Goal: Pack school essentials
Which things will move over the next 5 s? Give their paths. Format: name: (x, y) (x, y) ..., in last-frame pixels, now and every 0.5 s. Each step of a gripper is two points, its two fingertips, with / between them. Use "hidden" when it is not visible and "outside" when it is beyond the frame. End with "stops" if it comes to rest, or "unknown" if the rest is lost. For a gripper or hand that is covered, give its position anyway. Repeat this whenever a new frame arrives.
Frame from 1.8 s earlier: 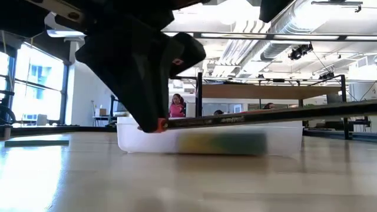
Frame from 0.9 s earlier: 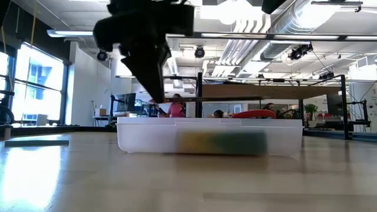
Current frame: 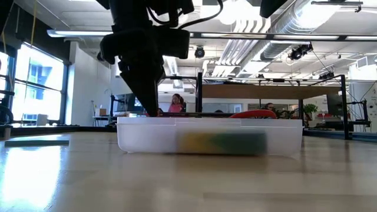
robot's left gripper: (154, 108)/(153, 108) (156, 108)/(154, 108) (162, 84)/(159, 81) (139, 70)/(137, 65) (132, 66)/(130, 60) (131, 66)/(129, 59) (131, 66)/(129, 60) (131, 66)/(128, 60) (128, 66)/(125, 59) (127, 66)/(124, 59) (125, 68)/(122, 61)
robot's right gripper: (261, 16)/(265, 18) (260, 16)/(263, 16) outside (292, 20)/(294, 23) (290, 47)/(291, 51) (278, 36)/(275, 40) (284, 37)/(282, 42) (280, 54)/(279, 57) (289, 63)/(286, 66) (297, 65)/(294, 69) (294, 67)/(292, 70)

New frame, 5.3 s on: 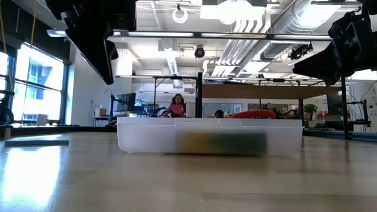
robot's left gripper: (111, 75)/(108, 69) (94, 82)/(91, 79) (59, 99)/(57, 98) (48, 100)/(46, 102) (54, 89)/(50, 90) (43, 105)/(35, 105) (47, 124)/(40, 123) (45, 135)/(38, 136) (38, 135)/(26, 137) (34, 137)/(14, 138) (35, 137)/(19, 138)

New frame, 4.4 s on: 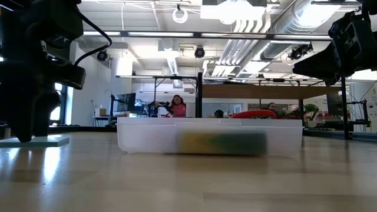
light blue sticky note pad: (33, 141) (33, 141) (32, 134) (70, 110) (113, 90) (154, 79) (163, 103) (163, 130) (163, 138) stops
robot's left gripper: (35, 137)/(15, 138) (35, 137)/(18, 138) (34, 137)/(23, 138) (65, 118)/(58, 117) (121, 76)/(114, 71) (158, 79)/(152, 74) (165, 103)/(161, 96) (164, 106)/(158, 98) (163, 57)/(152, 43) (147, 45)/(133, 26) (144, 72)/(141, 62)

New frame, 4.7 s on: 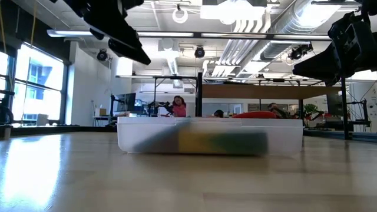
robot's left gripper: (149, 54)/(140, 39) (142, 82)/(141, 73) (141, 94)/(142, 81) (146, 114)/(151, 103) (146, 124)/(150, 111) (147, 123)/(152, 110) stops
robot's right gripper: (293, 68)/(292, 72) (293, 68)/(292, 72) (293, 68)/(292, 72) (291, 69)/(291, 72) (290, 45)/(290, 50) (296, 16)/(294, 24) (285, 5)/(284, 13) (264, 62)/(270, 70) (243, 97)/(253, 105) (238, 121)/(250, 127) (241, 123)/(247, 126)

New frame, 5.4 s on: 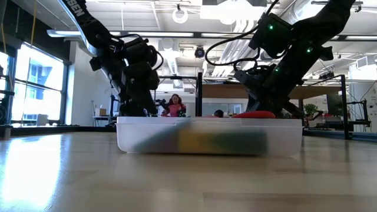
light blue sticky note pad: (163, 138) (203, 140) (218, 141) (238, 141) (246, 141) (258, 141) (263, 141) (264, 142) stops
translucent pencil box with pink lid: (210, 136) (243, 137) (243, 135) (238, 130) (232, 126) (232, 123) (231, 121) stops
yellow and green crayon box: (223, 143) (265, 144) (276, 144) (286, 143) (286, 143) (291, 142) (293, 142) (294, 142) stops
red-handled scissors: (252, 115) (273, 115) (274, 115) (275, 116) (272, 116) stops
robot's left gripper: (149, 122)/(154, 109) (143, 118)/(146, 105) (145, 110)/(144, 91) (148, 109)/(149, 89) (158, 99)/(156, 75) (160, 95)/(156, 67) (166, 87)/(161, 58) (166, 87)/(162, 58) (166, 86)/(162, 57) (167, 85)/(164, 56) (169, 84)/(165, 55)
robot's right gripper: (242, 124)/(246, 126) (243, 123)/(244, 124) (236, 117)/(237, 118) (230, 111)/(230, 111) (223, 103)/(223, 103) (222, 100)/(222, 100) (218, 97)/(223, 101) (216, 75)/(223, 84) (238, 51)/(241, 66) (300, 61)/(300, 82) (323, 124)/(325, 138)

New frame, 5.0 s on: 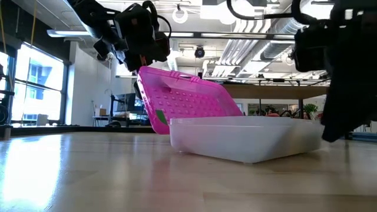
light blue sticky note pad: (267, 142) (264, 141) (245, 140) (230, 139) (227, 139) (227, 139) (226, 139) (229, 139) (229, 139) (216, 139) (194, 139)
translucent pencil box with pink lid: (229, 120) (219, 112) (207, 104) (206, 120) (206, 125) stops
yellow and green crayon box: (296, 143) (288, 142) (266, 140) (251, 139) (248, 139) (248, 139) (247, 139) (249, 139) (250, 139) (245, 139) (237, 140)
red-handled scissors: (272, 117) (266, 117) (245, 117) hidden hidden hidden hidden hidden hidden hidden hidden
robot's left gripper: (169, 84)/(165, 55) (173, 75)/(165, 42) (184, 50)/(171, 12) (185, 68)/(175, 35) (178, 77)/(169, 45) (164, 90)/(159, 67) (159, 89)/(155, 68) (158, 79)/(145, 58) (154, 88)/(137, 69) (157, 99)/(150, 89) (155, 103)/(149, 102)
robot's right gripper: (323, 124)/(325, 138) (299, 136)/(304, 147) (272, 129)/(279, 140) (250, 121)/(259, 132) (265, 91)/(269, 110) (225, 75)/(229, 85) (234, 107)/(239, 115) (234, 83)/(240, 90) (252, 104)/(260, 107) (256, 115)/(266, 118) (265, 116)/(277, 121)

